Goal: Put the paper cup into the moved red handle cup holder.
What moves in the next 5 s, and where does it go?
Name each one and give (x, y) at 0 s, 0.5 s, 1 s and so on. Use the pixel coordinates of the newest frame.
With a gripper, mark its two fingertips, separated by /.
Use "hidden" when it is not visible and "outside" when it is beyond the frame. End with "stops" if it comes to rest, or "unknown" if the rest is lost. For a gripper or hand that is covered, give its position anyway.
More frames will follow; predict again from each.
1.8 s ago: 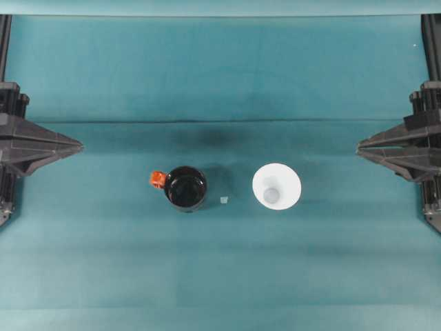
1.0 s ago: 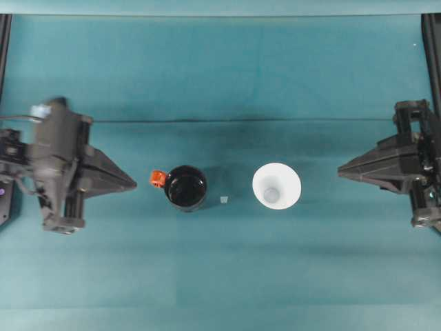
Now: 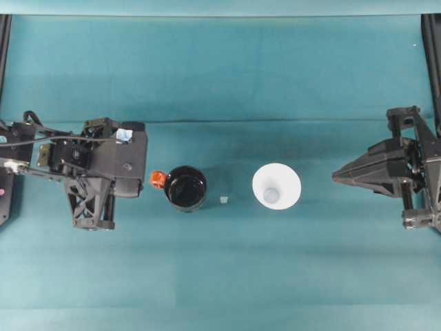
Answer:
black cup holder with red handle: (183, 188) (183, 188) (183, 188) (183, 188) (189, 185) (214, 185) (219, 192) (220, 188) stops
robot's left gripper: (144, 188)/(143, 190) (148, 166)/(141, 209) (163, 164)/(155, 206) (170, 166)/(164, 204) (165, 180)/(163, 191) (198, 168)/(196, 181) (200, 182)/(198, 194) (202, 181)/(200, 192) (200, 181)/(198, 192) (206, 166)/(200, 207) (174, 156)/(166, 201)
robot's right gripper: (337, 176)/(337, 176) (337, 176)/(337, 176) (337, 175)/(337, 175) (337, 174)/(337, 174) (337, 174)/(337, 174) (337, 174)/(337, 174) (337, 174)/(337, 174) (337, 174)/(337, 174) (337, 174)/(337, 174) (339, 177)/(339, 177) (334, 161)/(335, 157)

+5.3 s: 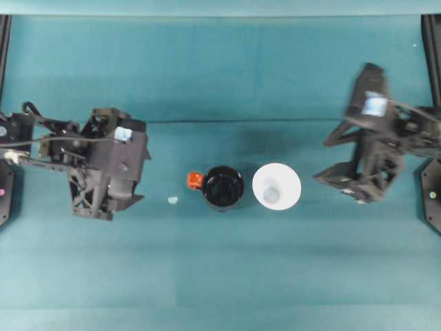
white paper cup: (276, 186) (276, 186) (276, 186) (276, 186) (275, 181) (259, 169) (234, 164) (228, 172) (223, 179) (223, 184) (224, 188)
robot's left gripper: (153, 156)/(144, 202) (148, 157)/(140, 203) (146, 158)/(139, 203) (145, 159)/(138, 204) (146, 159)/(139, 204) (146, 162)/(138, 207) (145, 163)/(137, 208) (145, 164)/(137, 209) stops
robot's right gripper: (319, 175)/(328, 145) (283, 179)/(301, 139) (274, 185)/(293, 146) (278, 174)/(284, 161) (281, 172)/(281, 172) (272, 150)/(272, 150) (233, 144)/(233, 144) (225, 155)/(225, 155) (229, 163)/(229, 163) (229, 169)/(229, 169) (225, 177)/(231, 166)

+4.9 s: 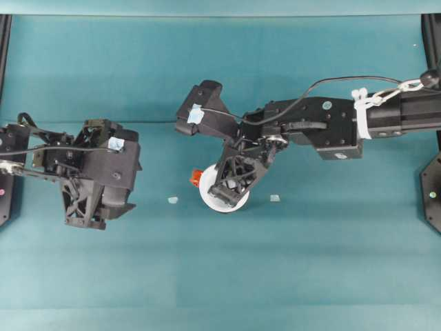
robot's left gripper: (144, 167)/(135, 211) (144, 167)/(136, 210) (143, 167)/(135, 211) (136, 168)/(130, 211) (114, 163)/(109, 208) (110, 161)/(104, 206) stops
robot's right gripper: (227, 173)/(229, 170) (213, 191)/(233, 155) (203, 166)/(224, 125) (216, 176)/(232, 130) (241, 176)/(253, 128) (271, 179)/(277, 129) (276, 182)/(281, 133) stops

